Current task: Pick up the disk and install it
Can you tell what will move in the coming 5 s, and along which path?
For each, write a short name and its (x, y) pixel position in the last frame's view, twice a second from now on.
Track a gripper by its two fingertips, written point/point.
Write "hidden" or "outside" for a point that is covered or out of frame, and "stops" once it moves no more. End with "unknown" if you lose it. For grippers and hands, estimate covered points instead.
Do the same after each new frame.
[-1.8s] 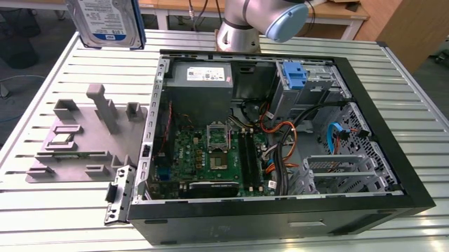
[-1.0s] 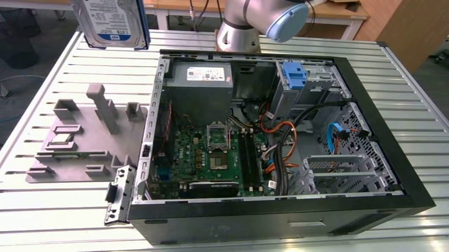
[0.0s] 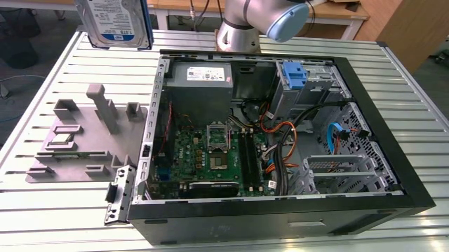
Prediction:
hard disk in blue caddy: (113, 15) (114, 15) (116, 15) (117, 15) (118, 15) (119, 15) (121, 15) (123, 15) (125, 15) (128, 15) (130, 15)

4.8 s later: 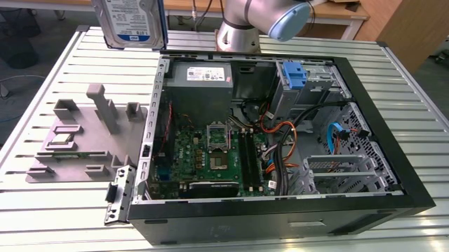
hard disk in blue caddy: (129, 15) (132, 15) (134, 15) (136, 16) (137, 16) (139, 16) (140, 16) (142, 16) (145, 16) (147, 16) (149, 16)

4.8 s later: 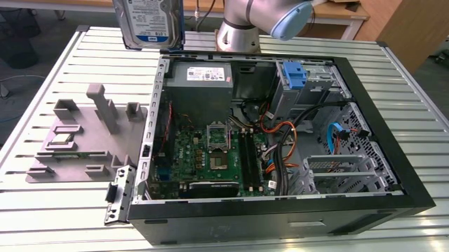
hard disk in blue caddy: (148, 16) (152, 16) (155, 17) (159, 17) (166, 17) (175, 17) (184, 17) (192, 17) (198, 18) (203, 18) (208, 18)

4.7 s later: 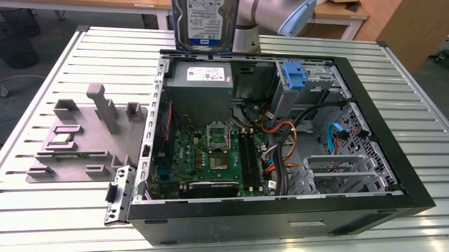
hard disk in blue caddy: (205, 18) (211, 18) (217, 18) (222, 18) (227, 19) (232, 19) (232, 19) (232, 20) (233, 21) stops

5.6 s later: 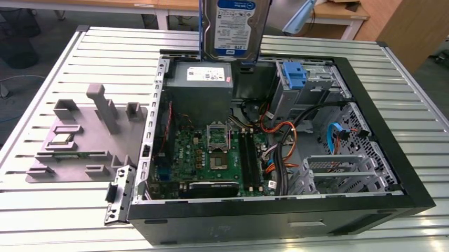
hard disk in blue caddy: (234, 25) (235, 27) (235, 29) (236, 31) (237, 33) (237, 35) (238, 37) (238, 39) (238, 42) (239, 44) (239, 46)
gripper: outside/(237, 1) outside/(238, 3) outside/(238, 6) outside/(239, 9) (238, 2)/(239, 11) (238, 4)/(240, 13) (238, 7)/(240, 16) (239, 9)/(241, 19) (239, 13)/(241, 22) (240, 16)/(242, 26) (241, 21)/(242, 31)

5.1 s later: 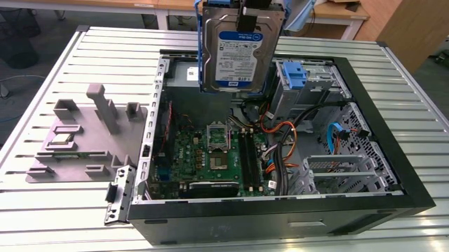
hard disk in blue caddy: (239, 47) (240, 51) (241, 56) (241, 61) (242, 64) (242, 68) (243, 72) (244, 76) (245, 79) (245, 82) (246, 84)
gripper: (241, 22)/(242, 32) (241, 26)/(243, 37) (242, 30)/(244, 42) (243, 34)/(245, 46) (243, 38)/(245, 50) (244, 42)/(246, 54) (244, 45)/(246, 58) (245, 50)/(247, 63) (245, 53)/(248, 67) (246, 57)/(248, 71) (246, 57)/(248, 72)

